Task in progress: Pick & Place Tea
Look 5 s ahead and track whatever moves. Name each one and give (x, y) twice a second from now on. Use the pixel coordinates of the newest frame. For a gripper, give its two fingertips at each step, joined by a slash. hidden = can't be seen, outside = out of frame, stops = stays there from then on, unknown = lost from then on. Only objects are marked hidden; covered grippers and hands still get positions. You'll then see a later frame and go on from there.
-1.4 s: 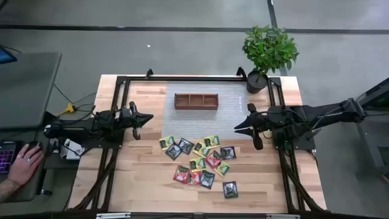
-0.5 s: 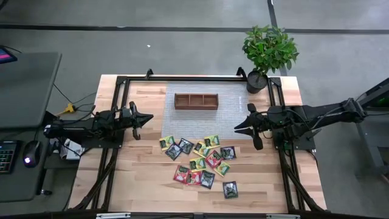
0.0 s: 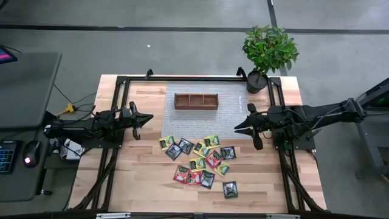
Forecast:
robot's left gripper: (154, 116)/(154, 116) (154, 116)/(154, 116) (153, 116)/(153, 116) (153, 112)/(153, 112) (153, 113)/(153, 113) (152, 111)/(152, 111) (153, 112)/(153, 112) (155, 121)/(155, 121) (154, 126)/(154, 126) stops
robot's right gripper: (234, 131)/(233, 129) (234, 131)/(233, 129) (234, 131)/(233, 129) (234, 129)/(233, 127) (233, 124)/(233, 121) (234, 108)/(235, 107) (231, 108)/(232, 106) (228, 129)/(229, 127) (221, 143)/(223, 143) (222, 146)/(224, 145) (217, 155)/(219, 151)

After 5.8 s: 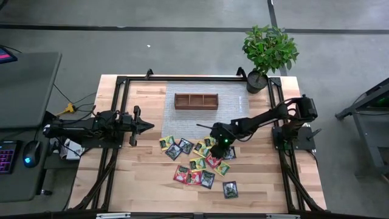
red tea packet: (214, 159) (213, 161) (213, 161) (213, 159) (212, 152) (211, 128) (202, 107) hidden hidden hidden hidden
robot's right gripper: (212, 158)/(216, 154) (213, 158)/(216, 155) (215, 155)/(216, 155) (215, 155)/(215, 154) (213, 148)/(213, 148) (211, 123)/(211, 123) (201, 103)/(201, 103) (194, 95)/(194, 95) (196, 96)/(196, 96) (196, 96)/(196, 94) (198, 102)/(199, 96)

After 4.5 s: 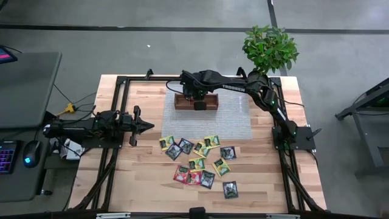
robot's right gripper: (196, 96)/(196, 94) (198, 102)/(199, 96) (195, 135)/(195, 129) (189, 161)/(189, 155) (185, 167)/(185, 160) (184, 174)/(184, 168) (183, 172)/(184, 165) (184, 172)/(186, 164) (186, 167)/(187, 164) (187, 166)/(187, 166) (185, 160)/(185, 160)

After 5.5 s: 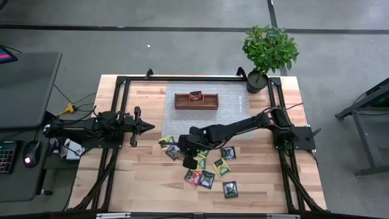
robot's right gripper: (185, 150)/(185, 150) (191, 122)/(191, 122) (197, 100)/(197, 100) (196, 92)/(196, 92) (196, 94)/(196, 94) (198, 95)/(198, 95) (200, 93)/(200, 93) (202, 95)/(202, 95) (203, 96)/(203, 96) (202, 96)/(202, 95) (196, 99)/(197, 94)

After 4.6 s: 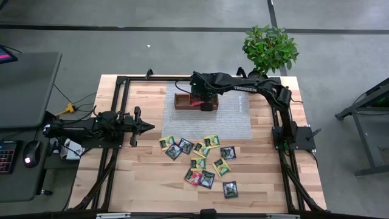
robot's right gripper: (202, 96)/(202, 94) (195, 103)/(195, 99) (194, 111)/(194, 111) (195, 107)/(195, 107) (197, 96)/(197, 96) (197, 86)/(197, 86) (194, 114)/(194, 114) (199, 155)/(199, 155) (189, 166)/(189, 166) (187, 169)/(187, 169) (186, 167)/(186, 167)

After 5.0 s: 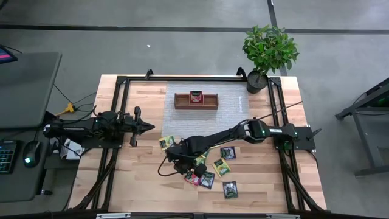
robot's right gripper: (186, 167)/(186, 167) (188, 173)/(185, 171) (190, 175)/(183, 170) (190, 176)/(185, 171) (191, 175)/(187, 171) (191, 174)/(188, 172) (188, 173)/(188, 173) (180, 159)/(180, 159) (179, 119)/(179, 119) (191, 95)/(191, 95) (197, 94)/(197, 94)

